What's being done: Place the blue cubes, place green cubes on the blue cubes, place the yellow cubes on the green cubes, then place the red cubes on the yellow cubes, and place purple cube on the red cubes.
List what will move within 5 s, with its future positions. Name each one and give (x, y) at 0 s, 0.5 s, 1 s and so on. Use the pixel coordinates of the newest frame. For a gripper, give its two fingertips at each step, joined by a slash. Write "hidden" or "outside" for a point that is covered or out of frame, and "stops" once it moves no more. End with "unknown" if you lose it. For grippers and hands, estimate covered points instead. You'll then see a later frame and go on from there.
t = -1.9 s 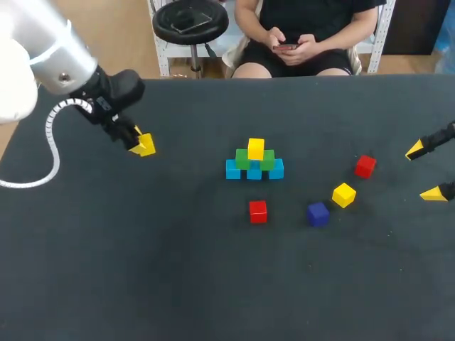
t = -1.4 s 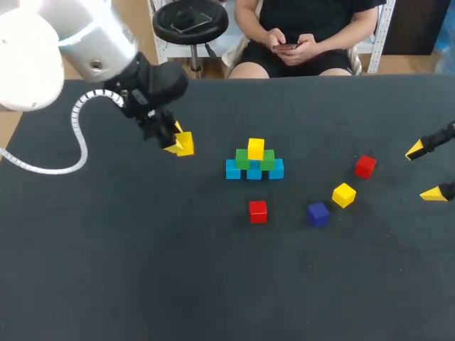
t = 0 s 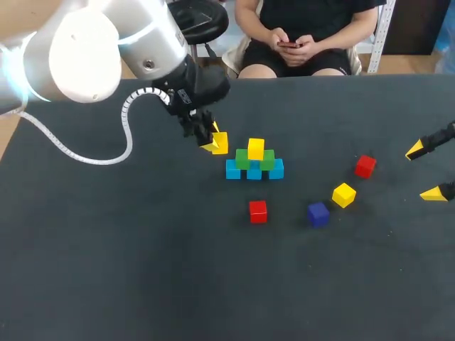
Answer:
yellow cube: (220, 143) (230, 144) (234, 145) (236, 146) (237, 146) stops
robot's left gripper: (215, 136)/(214, 147) (225, 137)/(224, 148) (230, 138)/(229, 148) (232, 139)/(231, 149) (234, 140)/(233, 150) (235, 140)/(234, 150) (236, 141)/(235, 150) (237, 141)/(235, 150) (238, 133)/(234, 159) (224, 121)/(221, 150) (196, 122)/(186, 152)

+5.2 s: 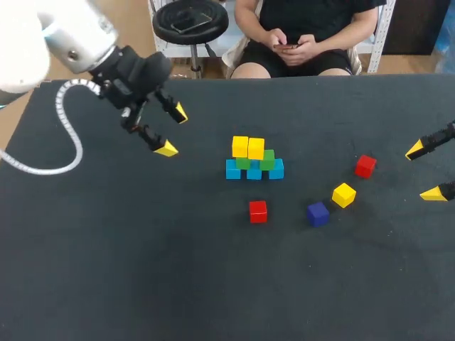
yellow cube: (344, 195) (344, 195) (344, 195) (344, 195) (344, 195) (344, 195) (344, 195) (344, 195) (344, 195) (344, 188) (345, 180)
robot's left gripper: (184, 121)/(175, 151) (167, 128)/(160, 160) stops
robot's right gripper: (421, 195)/(408, 158) (421, 195)/(408, 158) (421, 195)/(408, 158) (397, 182)/(373, 145) (377, 185)/(344, 153) (373, 190)/(337, 163) (371, 200)/(335, 173) (368, 204)/(332, 178) (364, 202)/(335, 181) (356, 199)/(338, 186) (351, 195)/(339, 185)

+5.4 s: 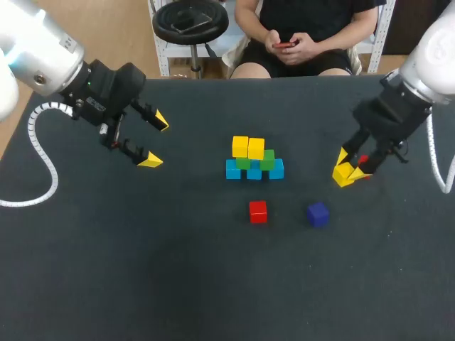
yellow cube: (345, 175) (326, 164) (306, 154) (286, 143) (278, 145) (276, 146) (274, 146) (272, 147) stops
robot's right gripper: (349, 178)/(341, 167) (327, 166)/(325, 154) (310, 151)/(309, 140) (288, 147)/(287, 135) (281, 149)/(280, 138) (276, 150)/(275, 139) (274, 150)/(273, 139) (274, 150)/(273, 139) (274, 151)/(273, 140) (272, 151)/(271, 141) (272, 157)/(271, 135)

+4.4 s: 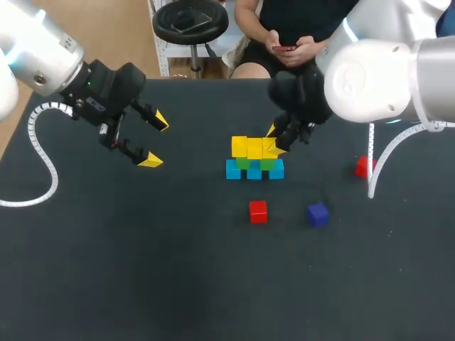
red cube: (365, 166) (365, 166) (365, 166) (365, 166) (365, 166) (365, 166) (365, 166) (365, 166) (364, 161) (363, 155) (334, 129)
robot's right gripper: (272, 151)/(271, 140) (272, 155)/(270, 137) (283, 159)/(278, 127) (332, 161)/(324, 128) (370, 171)/(373, 139) (379, 178)/(390, 149) (370, 179)/(382, 152) (364, 178)/(376, 152) (367, 172)/(373, 160) (366, 163)/(369, 154) (340, 133)/(339, 122)

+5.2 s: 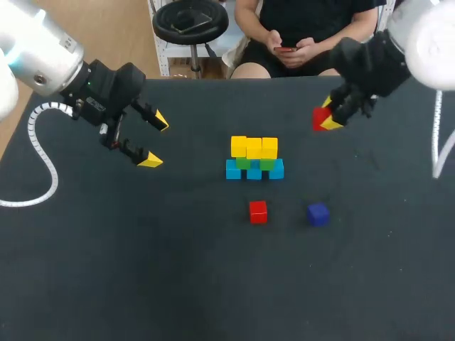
red cube: (322, 119) (282, 128) (268, 136) (264, 138) stops
robot's right gripper: (327, 126)/(326, 114) (287, 133)/(286, 122) (272, 143)/(271, 133) (269, 144)/(267, 134) stops

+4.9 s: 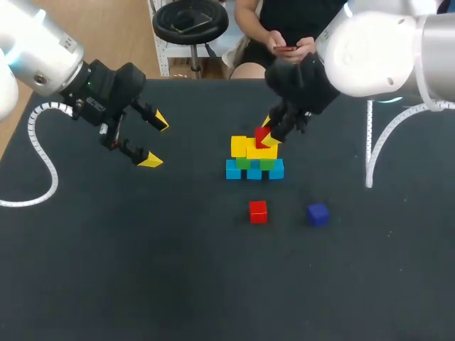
robot's left gripper: (164, 129)/(158, 162) (164, 129)/(158, 162) (164, 129)/(158, 162) (164, 129)/(158, 162) (164, 129)/(158, 162) (164, 129)/(158, 162) (184, 154)/(167, 191) (219, 170)/(184, 204) (247, 190)/(202, 210) (272, 207)/(225, 213) (277, 208)/(232, 210)
robot's right gripper: (266, 144)/(265, 132) (266, 144)/(265, 131) (273, 149)/(272, 120) (324, 146)/(321, 114) (377, 155)/(370, 123) (383, 159)/(376, 127) stops

